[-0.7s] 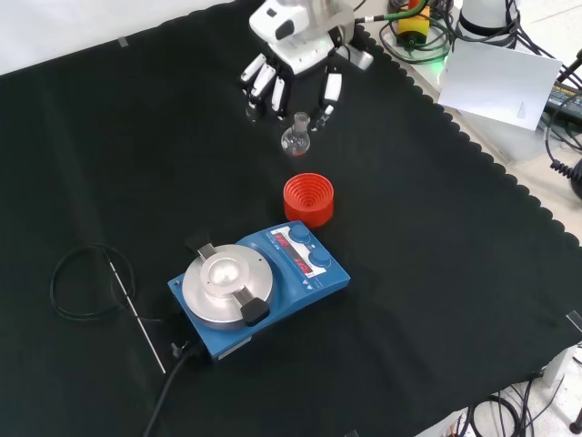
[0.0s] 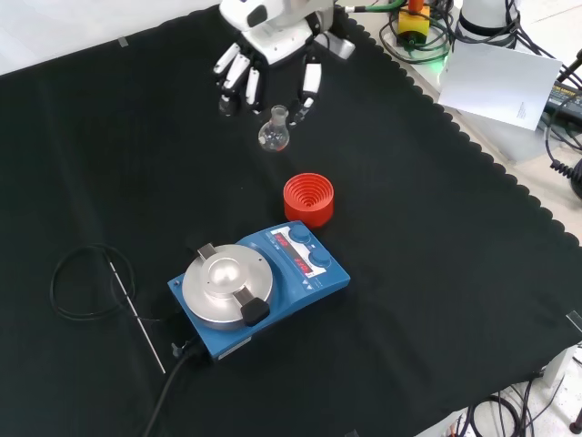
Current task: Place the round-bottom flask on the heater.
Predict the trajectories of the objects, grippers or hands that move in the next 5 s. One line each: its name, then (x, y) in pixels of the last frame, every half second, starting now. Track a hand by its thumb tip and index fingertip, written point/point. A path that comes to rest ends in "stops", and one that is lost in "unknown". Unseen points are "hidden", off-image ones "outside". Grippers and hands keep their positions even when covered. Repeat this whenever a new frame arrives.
clear glass round-bottom flask: (275, 131) (258, 159) (240, 186) (227, 211) (220, 229) (215, 244) (220, 253) (224, 260) (225, 264) stops
white five-fingered robot hand: (293, 123)/(259, 114) (276, 149)/(241, 144) (259, 175)/(223, 173) (245, 198)/(209, 199) (237, 217)/(201, 218) (232, 232)/(195, 236) (237, 239)/(200, 244) (242, 245)/(205, 252) (243, 249)/(208, 257) (245, 246)/(209, 254) (250, 234)/(210, 243)

